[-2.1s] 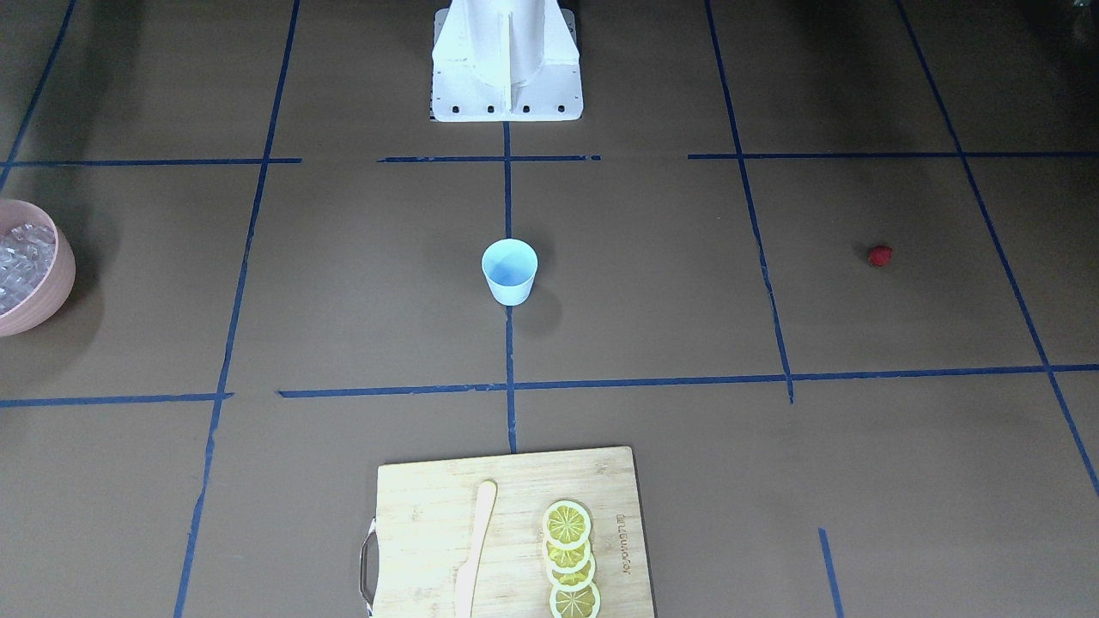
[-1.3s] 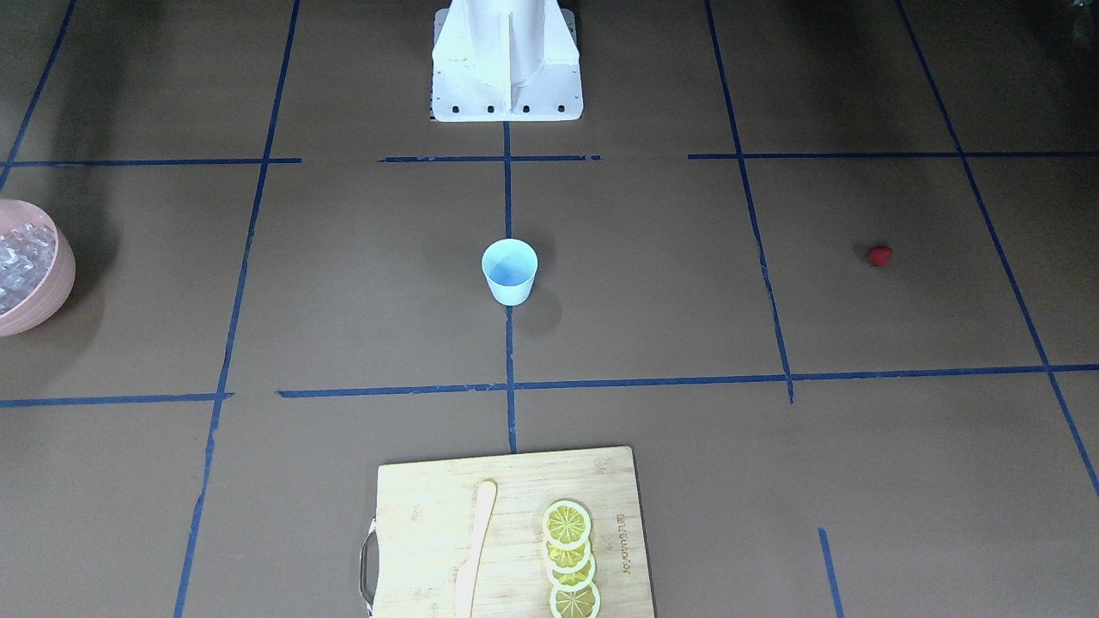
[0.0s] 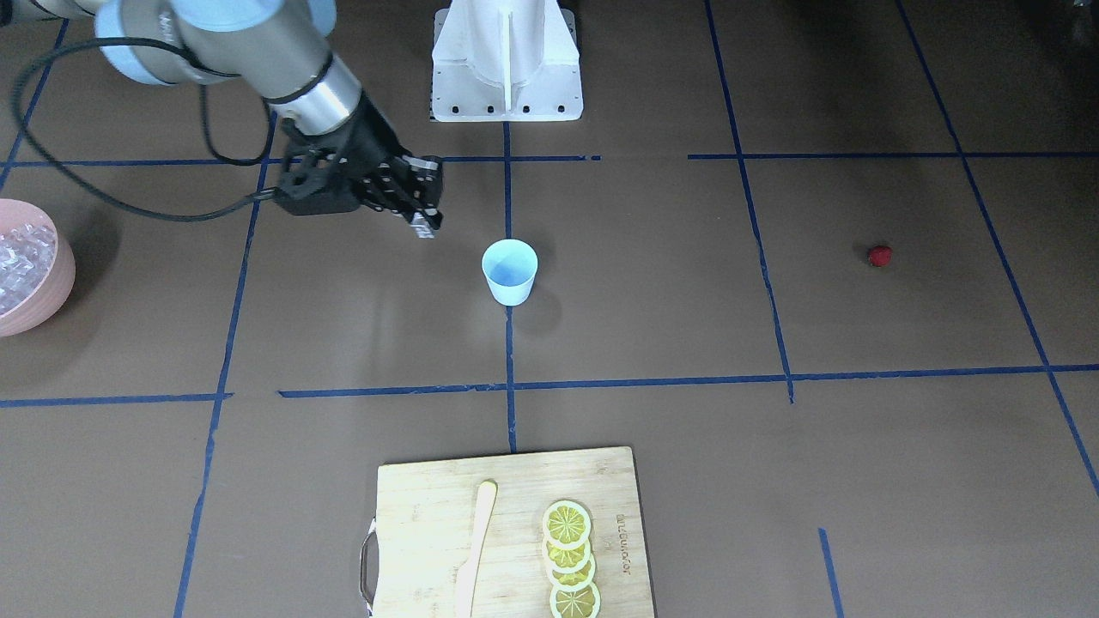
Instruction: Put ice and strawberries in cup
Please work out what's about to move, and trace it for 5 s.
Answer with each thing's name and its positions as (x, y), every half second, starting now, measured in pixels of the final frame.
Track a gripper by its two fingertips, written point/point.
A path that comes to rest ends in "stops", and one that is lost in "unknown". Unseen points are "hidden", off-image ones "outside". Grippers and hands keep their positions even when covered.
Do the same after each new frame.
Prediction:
clear ice cube: (422, 227) (471, 238) (505, 245) hidden hidden hidden hidden hidden hidden hidden hidden
left gripper: (416, 225)/(436, 225) (463, 236)/(484, 237) (492, 243)/(521, 246) (456, 242)/(508, 246) (325, 238)/(380, 240) (193, 235)/(251, 234) (86, 233)/(135, 230) (21, 233)/(42, 229) (0, 240)/(17, 235) (0, 250)/(25, 245) (1, 257)/(28, 252)

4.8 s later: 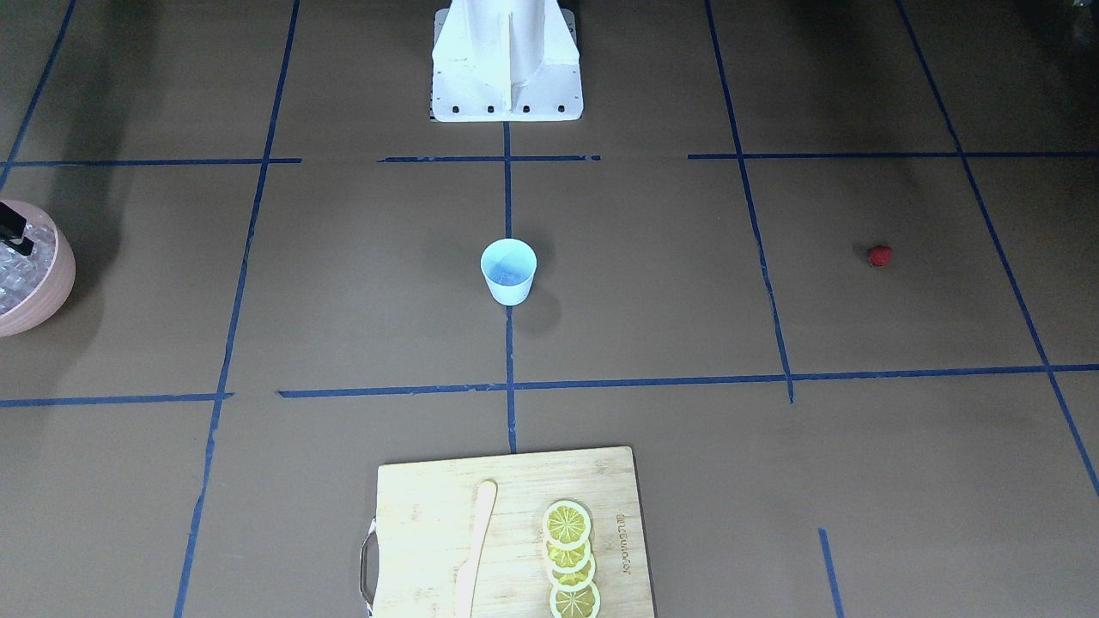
clear ice cube: (12, 259) (12, 259) (12, 259) (82, 252) (176, 243) (270, 233) (405, 229) (487, 241) (502, 266) hidden hidden
left gripper: (0, 256)/(29, 251) (2, 258)/(26, 254) (3, 260)/(23, 258) (74, 253)/(93, 252) (167, 242)/(188, 243) (261, 232)/(283, 233) (396, 227)/(417, 230) (474, 231)/(501, 235) (481, 239)/(519, 244) (424, 242)/(468, 247) (330, 243)/(383, 248)

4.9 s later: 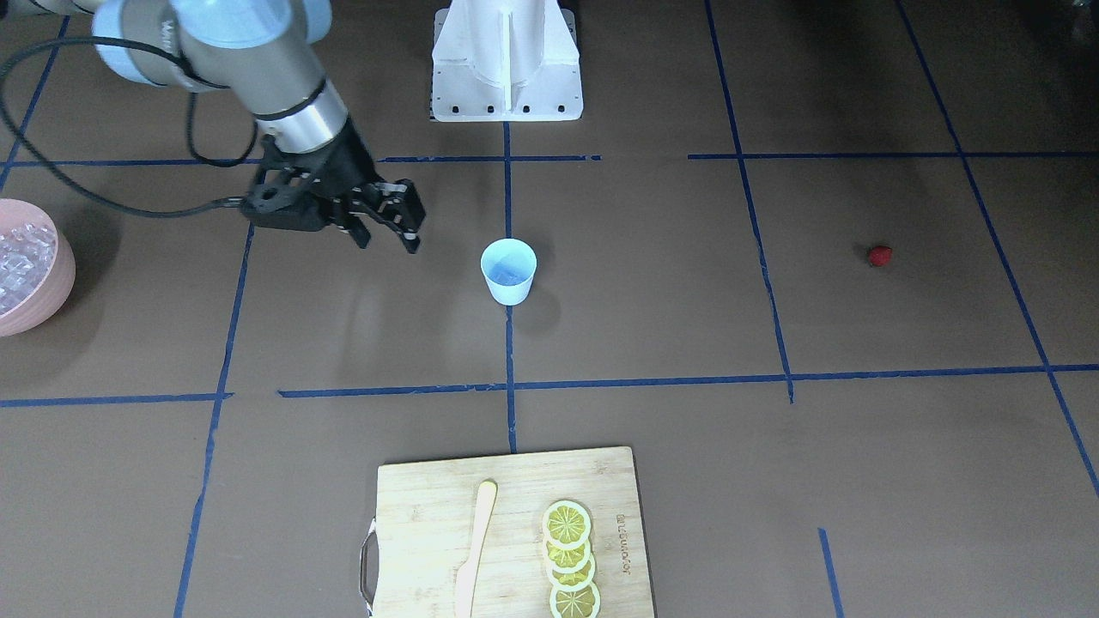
left gripper: (364, 244)/(414, 249) (135, 239)/(204, 242) outside outside outside outside (0, 275)/(7, 274) (0, 275)/(4, 274) (0, 275)/(2, 273) outside outside

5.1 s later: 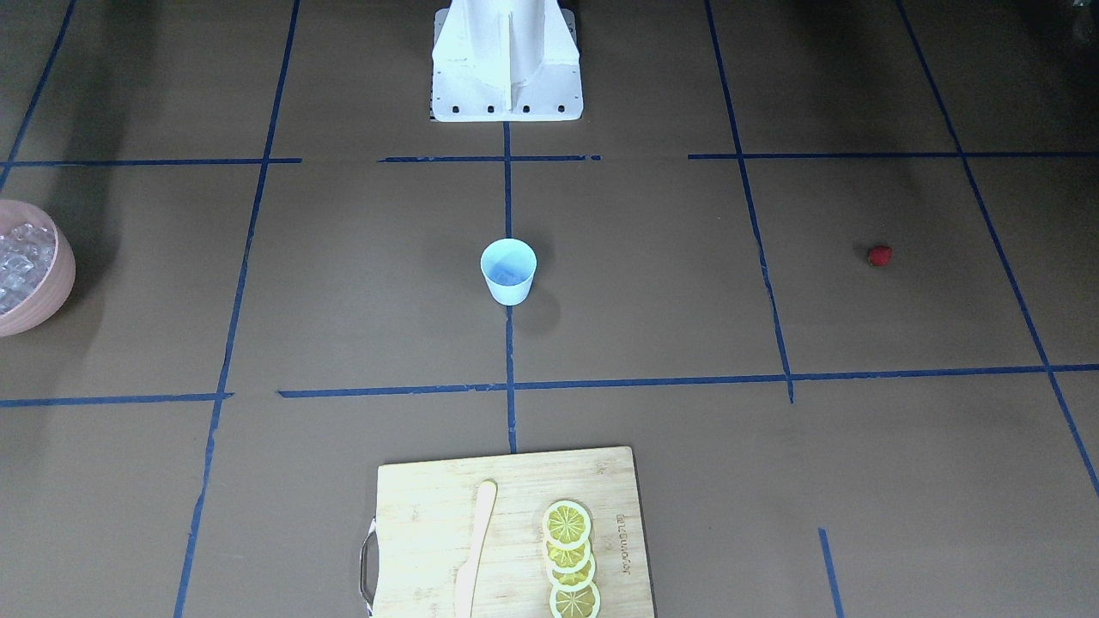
clear ice cube: hidden hidden (155, 255) (356, 237) (447, 233) (472, 237) (497, 241) (506, 256) (511, 274) stops
left gripper: outside outside (147, 251)/(171, 254) (348, 232)/(369, 237) (439, 228)/(458, 233) (463, 232)/(483, 238) (487, 236)/(507, 243) (471, 231)/(500, 238) (447, 224)/(485, 231) (309, 207)/(364, 213) (223, 202)/(285, 207)
right gripper: outside outside outside outside outside outside outside outside (1058, 221)/(1097, 225) (962, 247)/(1015, 249) (911, 257)/(963, 258)

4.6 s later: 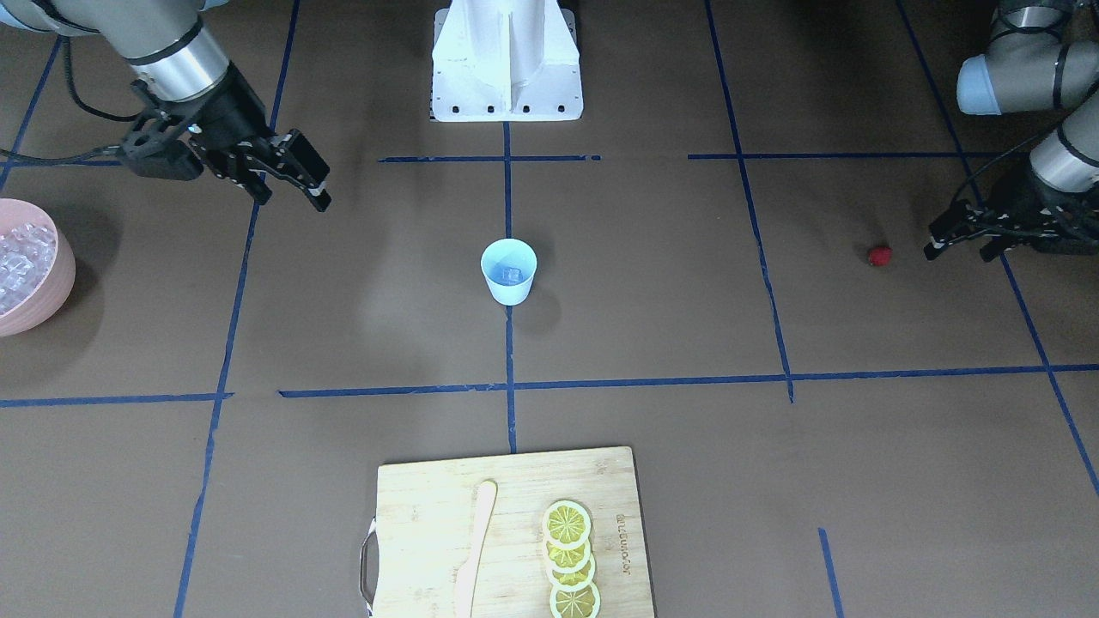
red strawberry: (879, 256) (879, 256) (879, 256) (879, 255) (869, 251) (752, 235) (636, 218) (520, 201) (514, 220) (514, 240) (512, 268)
left gripper: (263, 201)/(323, 208) (207, 202)/(270, 207) (152, 203)/(217, 205) (106, 204)/(173, 204) (105, 204)/(172, 204) (75, 205)/(144, 205) (45, 207)/(116, 207) (15, 208)/(89, 208) stops
right gripper: (929, 256)/(986, 258) (903, 257)/(954, 259) (878, 258)/(922, 260) (858, 259)/(894, 261) (855, 257)/(877, 258) (739, 240)/(762, 242) (622, 224)/(647, 226) (506, 208)/(532, 210) (501, 227)/(527, 228) (500, 247)/(527, 247) (489, 252)/(541, 251)

